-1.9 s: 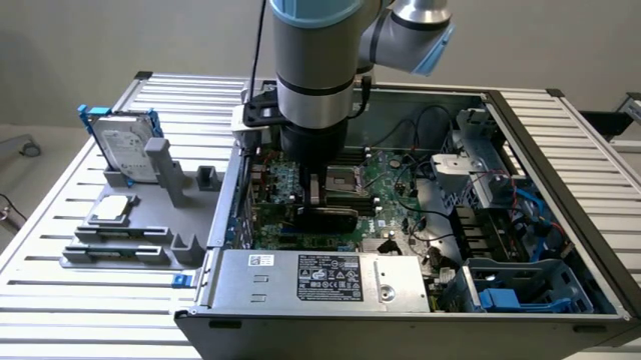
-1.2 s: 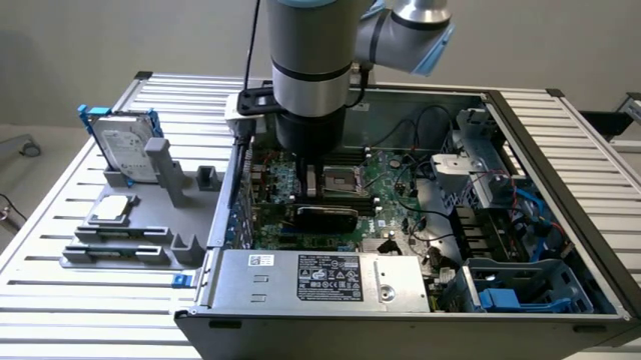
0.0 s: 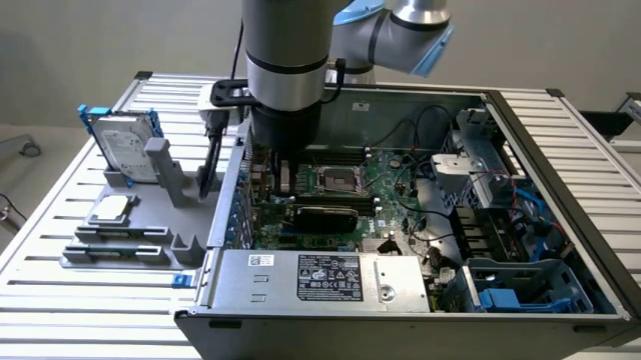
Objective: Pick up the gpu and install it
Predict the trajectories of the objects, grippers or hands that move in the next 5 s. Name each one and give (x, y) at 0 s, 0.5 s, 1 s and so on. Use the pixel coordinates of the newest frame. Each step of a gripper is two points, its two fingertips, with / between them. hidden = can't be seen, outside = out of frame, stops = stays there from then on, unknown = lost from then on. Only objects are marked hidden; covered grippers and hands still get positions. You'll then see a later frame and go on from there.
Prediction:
gripper: (285, 193)/(285, 193) (278, 191)/(278, 192) (276, 189)/(276, 190) (272, 190)/(272, 190) (269, 190)/(269, 190) (264, 190)/(264, 190) (260, 189)/(260, 190) (256, 188)/(256, 189) (254, 185)/(254, 185) (254, 186)/(254, 186) (256, 190)/(256, 190)

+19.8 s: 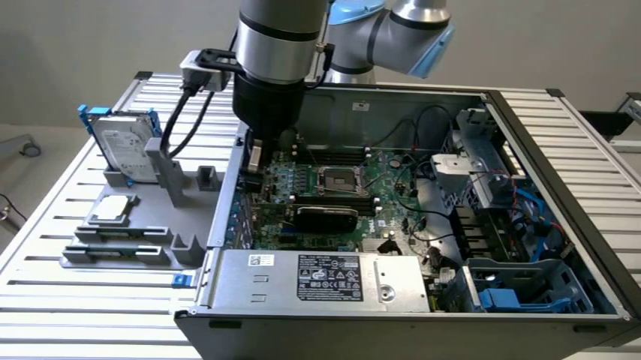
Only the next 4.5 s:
gripper: (254, 189)/(254, 189) (254, 189)/(253, 189) (253, 189)/(253, 190) (253, 190)/(253, 190) (253, 186)/(253, 187) (256, 180)/(256, 180) (267, 180)/(267, 181) (281, 181)/(281, 182) (296, 183)/(296, 183) (310, 183)/(310, 184)

